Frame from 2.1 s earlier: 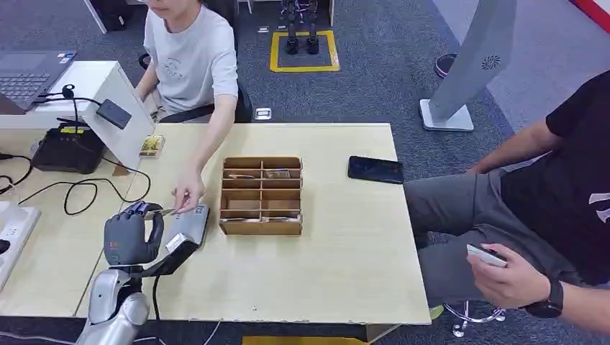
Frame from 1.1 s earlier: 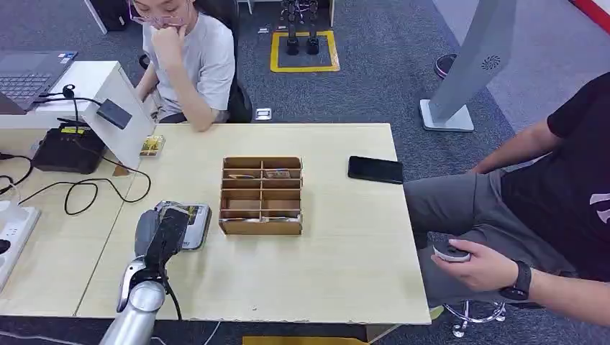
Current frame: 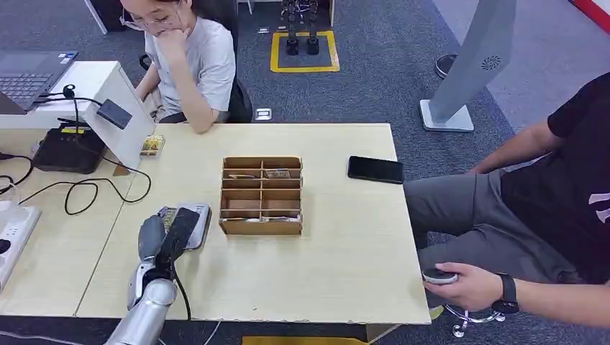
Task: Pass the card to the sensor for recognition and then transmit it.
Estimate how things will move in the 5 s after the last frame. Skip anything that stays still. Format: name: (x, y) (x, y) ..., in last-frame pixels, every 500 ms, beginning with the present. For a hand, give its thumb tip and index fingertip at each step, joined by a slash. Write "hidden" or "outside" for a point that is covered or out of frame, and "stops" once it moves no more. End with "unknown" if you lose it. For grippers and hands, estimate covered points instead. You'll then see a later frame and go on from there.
yellow picture card: (171, 223) (171, 225) (176, 226) (170, 212) (138, 176) (129, 159) (135, 153) (155, 121) (156, 115) (146, 136) hidden
round white and black controller: (440, 276) (440, 276) (445, 271) (454, 251) (454, 220) (459, 207) (469, 208) (508, 199) (544, 189) (542, 189) (515, 195)
robot hand: (175, 220)/(169, 211) (178, 223)/(172, 212) (179, 223)/(173, 215) (168, 209)/(161, 205) (139, 178)/(132, 171) (132, 161)/(124, 153) (138, 154)/(130, 146) (162, 162)/(127, 133) (180, 174)/(130, 128) (213, 217)/(182, 162) (247, 262)/(247, 209)
human hand on the left: (188, 30)/(170, 29) (188, 27)/(168, 26) (188, 28)/(169, 27) (184, 28)/(168, 27) (166, 32)/(158, 32) (158, 65)/(153, 68) (155, 118)/(152, 124) (167, 111)/(162, 118) (156, 106)/(151, 111) (136, 131)/(129, 134) (132, 148)/(126, 154)
human hand on the right: (437, 266)/(423, 283) (436, 266)/(423, 283) (443, 261)/(426, 276) (453, 240)/(432, 253) (451, 208)/(431, 219) (457, 195)/(436, 206) (469, 196)/(445, 206) (511, 189)/(484, 193) (547, 182)/(522, 181) (545, 183)/(523, 183) (518, 191)/(498, 191)

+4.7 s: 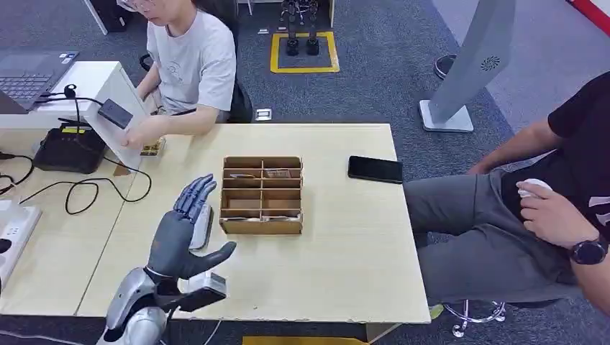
round white and black controller: (536, 190) (501, 199) (486, 203) (474, 211) (466, 219) (461, 220) (453, 216) (445, 210) (442, 211) (443, 214) (444, 216)
robot hand: (234, 245)/(214, 183) (256, 274)/(269, 226) (261, 274)/(270, 222) (254, 265)/(254, 213) (245, 259)/(241, 208) (237, 254)/(229, 202) (236, 249)/(226, 195) (238, 244)/(227, 191) (240, 237)/(231, 185) (239, 235)/(232, 193) (237, 232)/(233, 201)
human hand on the left: (132, 141)/(123, 143) (132, 153)/(128, 161) (130, 159)/(128, 168) (144, 153)/(139, 162) (150, 147)/(141, 156) (156, 142)/(141, 155) stops
human hand on the right: (539, 185)/(518, 185) (503, 195)/(484, 195) (490, 199)/(468, 200) (479, 207)/(456, 209) (474, 214)/(448, 218) (470, 215)/(443, 220) (462, 211)/(436, 215) (455, 206)/(429, 210) (452, 206)/(426, 210) (451, 208)/(427, 213) (451, 210)/(428, 217)

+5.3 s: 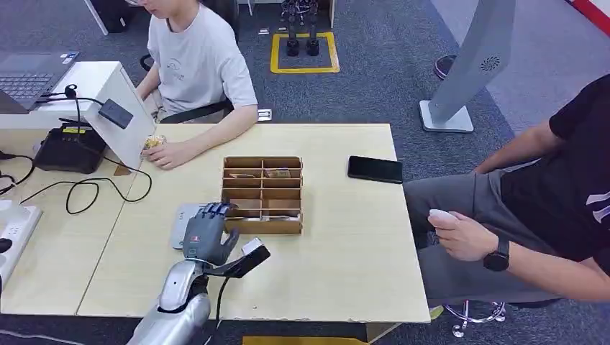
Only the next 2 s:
thin light-edged card: (242, 220) (238, 220) (219, 203) (177, 162) (153, 136)
round white and black controller: (444, 218) (512, 174) (534, 156) (485, 177) (463, 193)
robot hand: (236, 231)/(234, 206) (236, 224)/(235, 209) (220, 204)/(221, 196) (182, 165)/(186, 156) (155, 139)/(157, 130)
human hand on the right: (451, 212)/(428, 219) (518, 170)/(493, 172) (540, 153)/(515, 154) (495, 172)/(469, 178) (473, 189)/(447, 196)

